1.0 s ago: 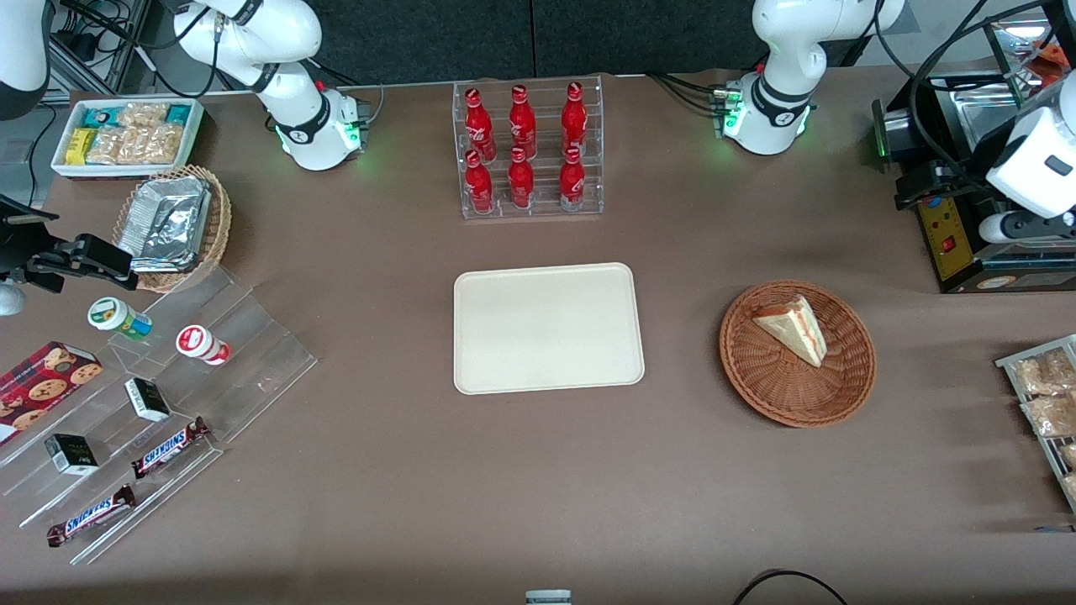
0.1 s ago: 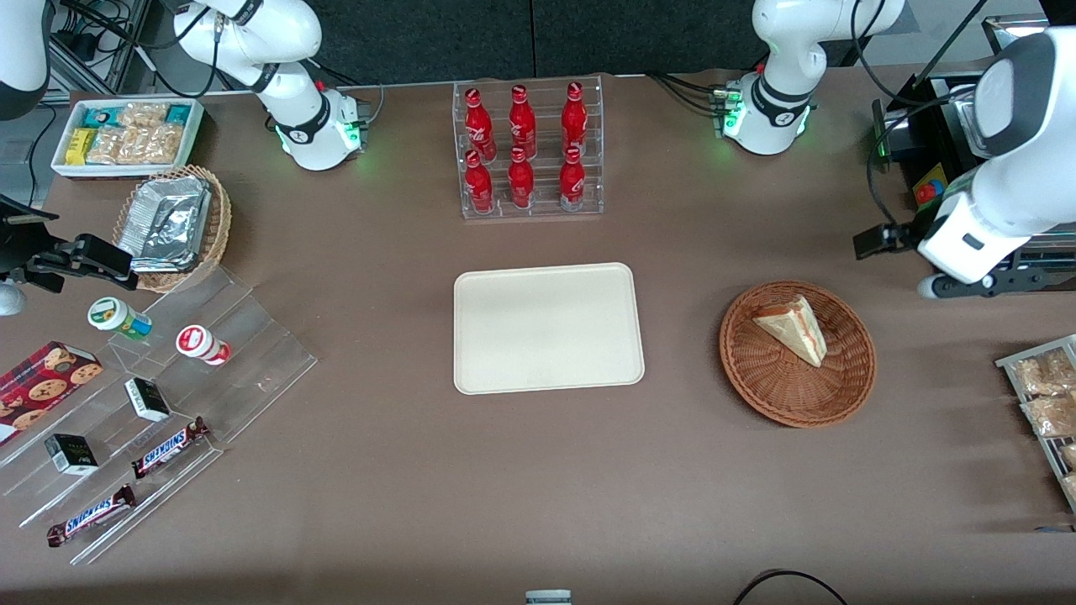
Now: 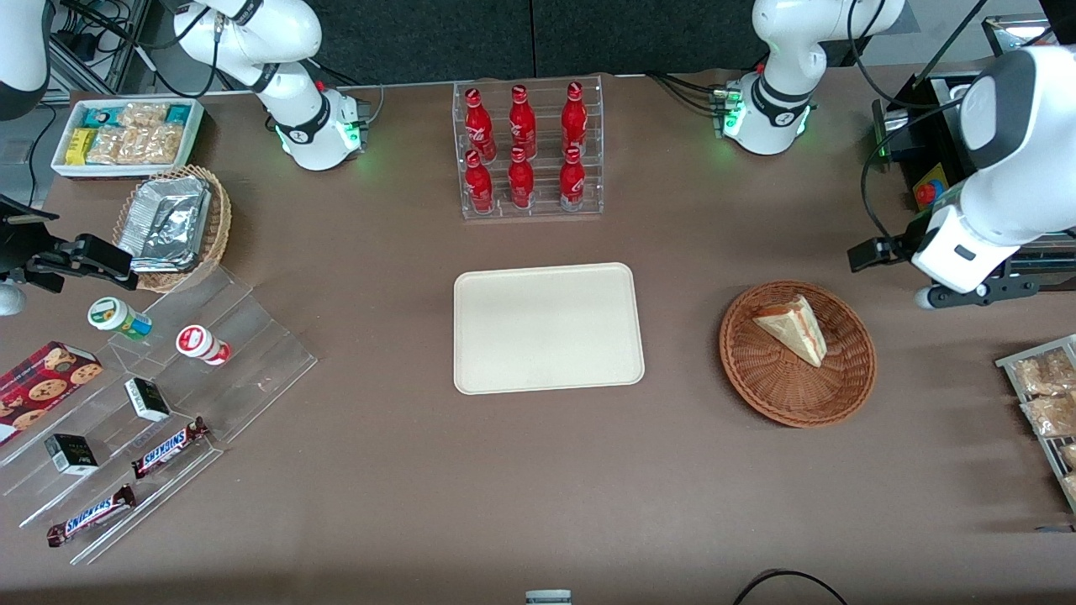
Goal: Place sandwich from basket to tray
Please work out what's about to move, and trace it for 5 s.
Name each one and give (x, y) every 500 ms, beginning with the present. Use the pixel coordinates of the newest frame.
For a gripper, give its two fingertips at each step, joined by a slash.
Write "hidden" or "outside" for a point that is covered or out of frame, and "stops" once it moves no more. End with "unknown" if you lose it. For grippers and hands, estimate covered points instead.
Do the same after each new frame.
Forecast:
wrapped triangular sandwich: (794, 329) (794, 329) (794, 329) (794, 329) (787, 329) (776, 328) (766, 326) (696, 329) (612, 332) (573, 333) (568, 333)
gripper: (855, 267)/(914, 258) (838, 296)/(885, 275) (819, 330)/(855, 298) (794, 333)/(826, 301) (786, 327)/(814, 296) (790, 318)/(803, 304) (791, 304)/(797, 300) (685, 294)/(692, 292) (598, 305)/(605, 303) (572, 311)/(580, 310) (567, 311)/(574, 310)

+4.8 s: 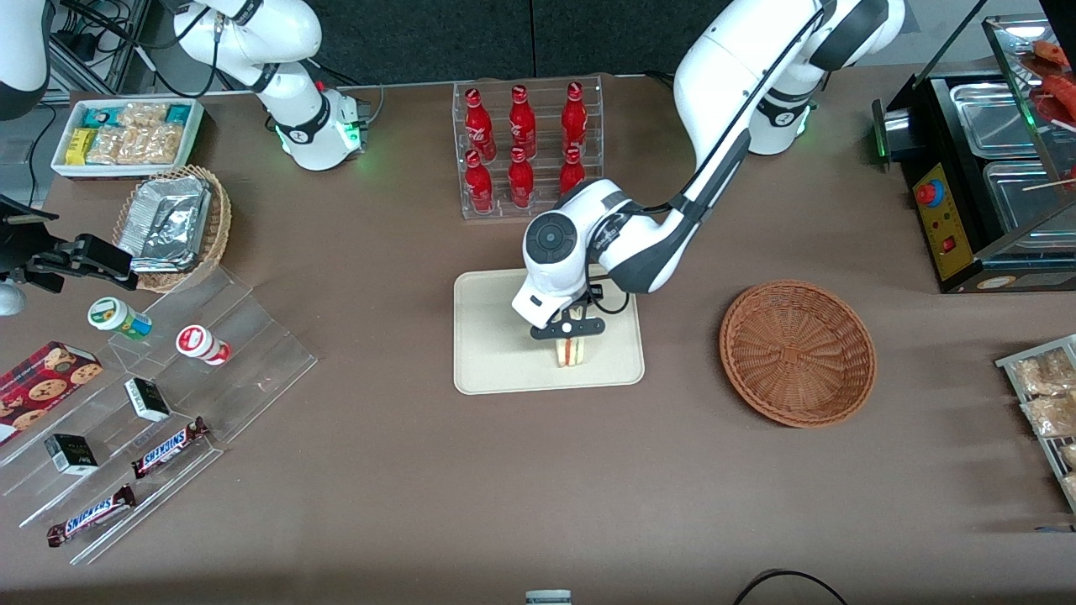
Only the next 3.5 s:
gripper: (567, 310)/(574, 309) (566, 313)/(578, 311) (546, 319)/(588, 314) (572, 337)/(620, 326) (674, 365)/(724, 349) (741, 355)/(795, 340) (825, 304)/(887, 303) (873, 214)/(941, 214)

